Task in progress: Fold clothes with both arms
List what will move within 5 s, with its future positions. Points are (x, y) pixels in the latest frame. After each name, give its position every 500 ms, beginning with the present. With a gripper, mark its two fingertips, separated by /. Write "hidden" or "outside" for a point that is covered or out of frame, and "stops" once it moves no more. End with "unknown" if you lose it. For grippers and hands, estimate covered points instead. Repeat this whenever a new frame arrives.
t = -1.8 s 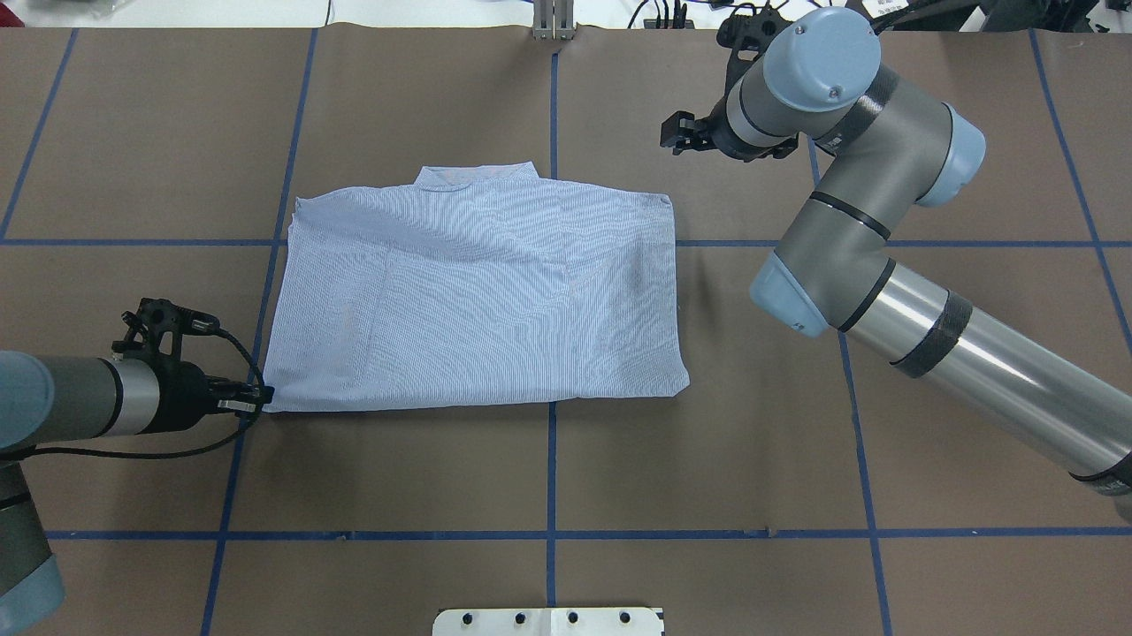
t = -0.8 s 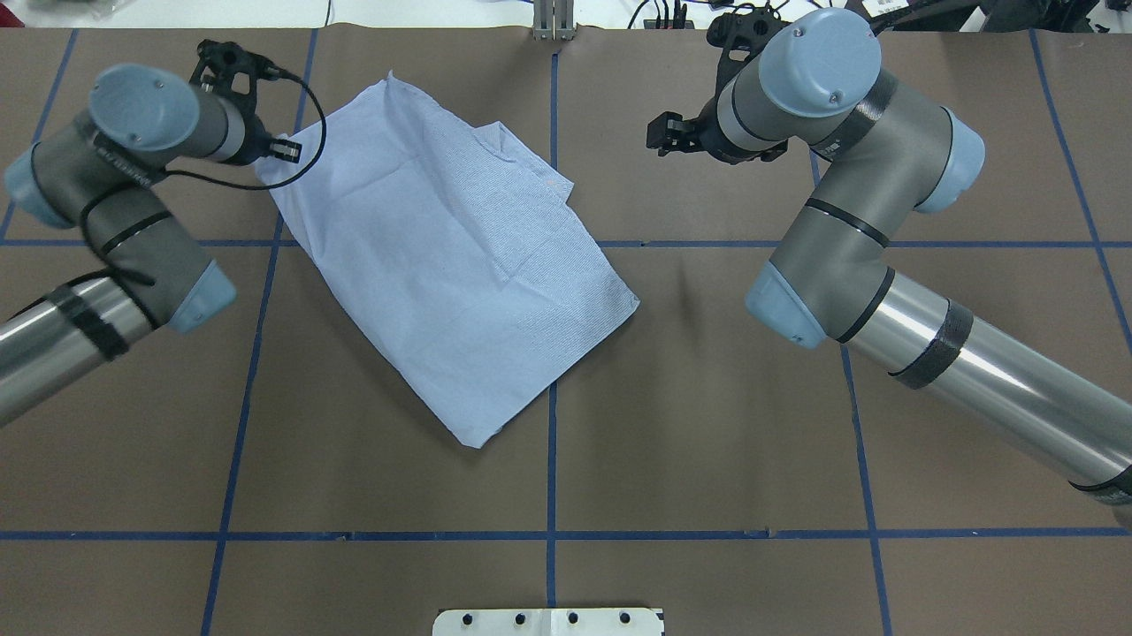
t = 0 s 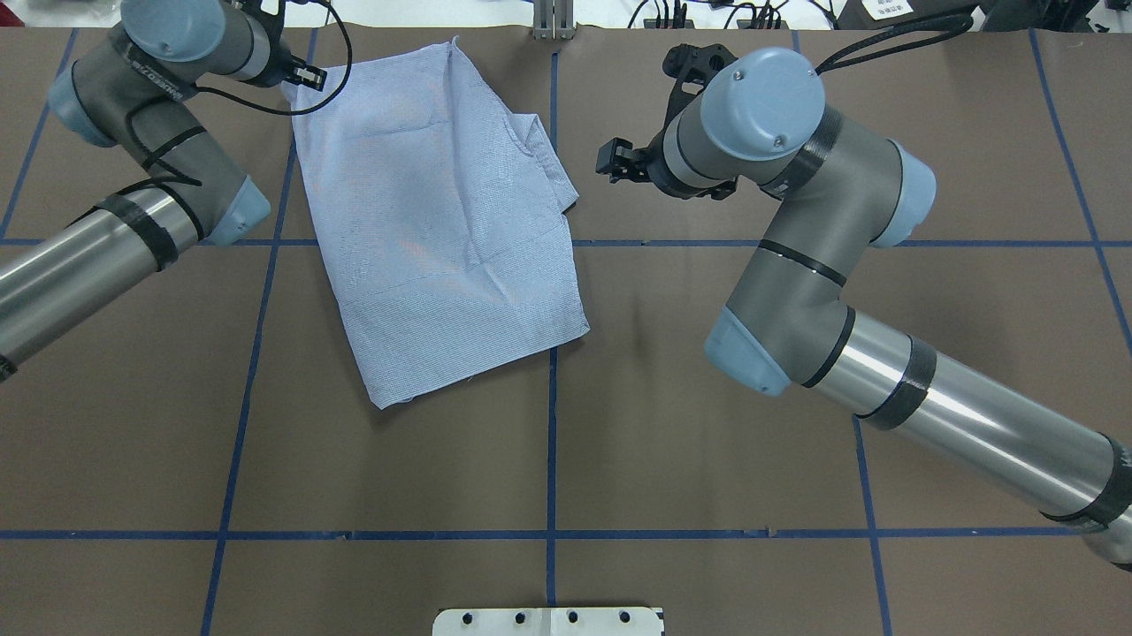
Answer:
robot's left gripper: (294, 73)/(319, 84) (267, 88)/(322, 112) (268, 89)/(323, 112) (267, 90)/(322, 113) (264, 92)/(318, 116) (264, 93)/(319, 117) (264, 93)/(319, 117) (263, 94)/(318, 117) (264, 94)/(319, 117) (267, 97)/(322, 120) (285, 201)/(339, 215)
robot's right gripper: (615, 177)/(682, 192) (571, 236)/(631, 271) (553, 289)/(607, 326) (544, 287)/(592, 321) (542, 292)/(587, 324) (543, 293)/(590, 325) (545, 301)/(594, 333) (545, 308)/(578, 330) (544, 313)/(558, 322) (543, 307)/(546, 309) (540, 299)/(543, 301)

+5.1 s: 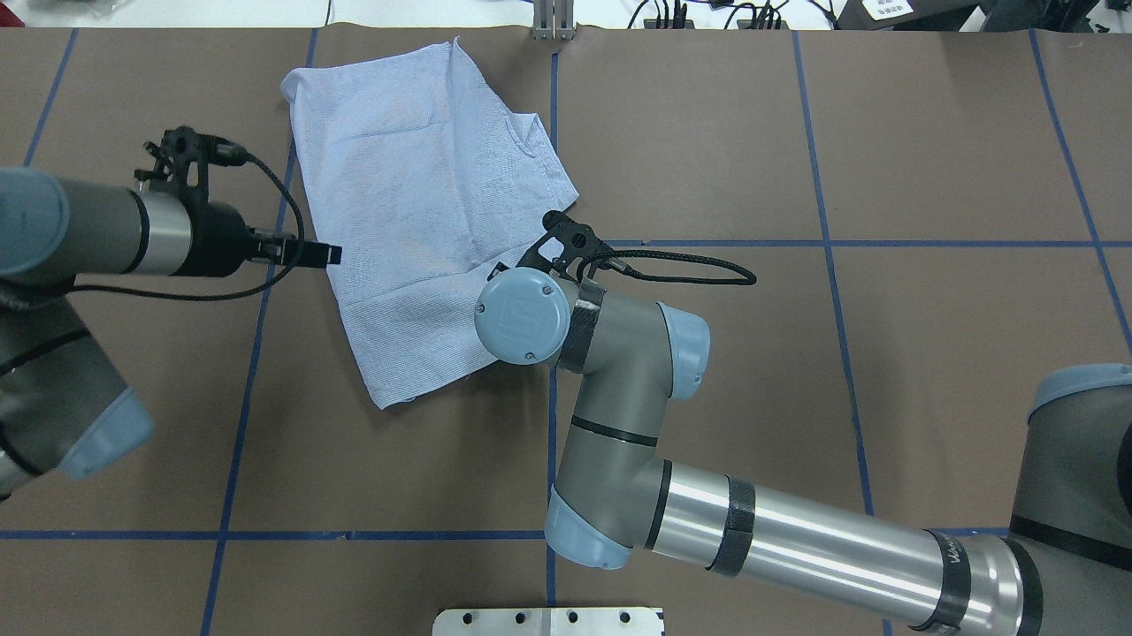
light blue striped shirt: (437, 224) (437, 224) (437, 224) (437, 224) (437, 224) (434, 222) (476, 256) (537, 333) (548, 346) (547, 333) (547, 318)
robot's left gripper: (288, 245)/(342, 256) (323, 370)/(379, 370) (365, 382)/(411, 372) (379, 388)/(419, 378) (384, 392)/(418, 384) (398, 388)/(399, 388) (414, 395)/(415, 394) (428, 421)/(429, 421) (429, 434)/(430, 434) (462, 338)/(463, 338) (458, 258)/(459, 258)
robot's right gripper: (541, 298)/(544, 300) (543, 297)/(546, 299) (542, 295)/(545, 297) (542, 293)/(545, 295) (543, 291)/(546, 293) (546, 289)/(549, 291) (601, 318)/(604, 320) (638, 426)/(642, 428) (669, 426)/(673, 429) (650, 318)/(655, 320) (625, 248)/(629, 250)

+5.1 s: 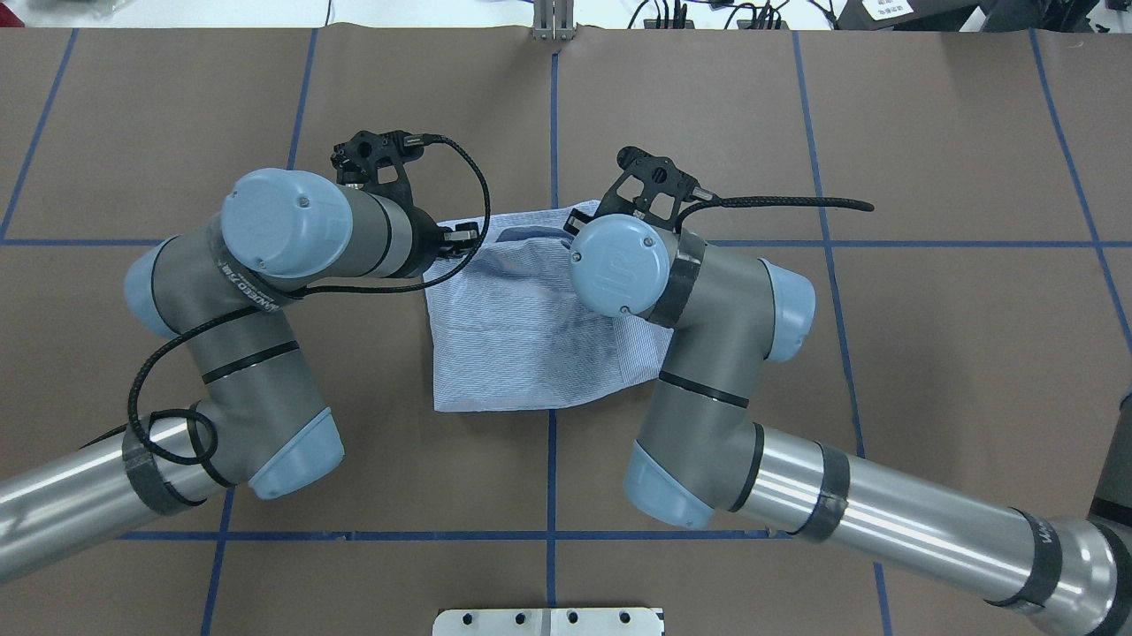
light blue striped shirt: (547, 314) (545, 294) (546, 287) stops
robot's left gripper: (458, 249)/(459, 249) (452, 231)/(453, 230) (419, 204)/(442, 205) (327, 146)/(388, 163) (138, 78)/(196, 116) outside outside outside outside outside outside
robot's right gripper: (618, 238)/(621, 240) (609, 226)/(612, 227) (591, 203)/(608, 209) (596, 148)/(655, 165) (773, 114)/(844, 121) (1071, 141)/outside outside outside stops

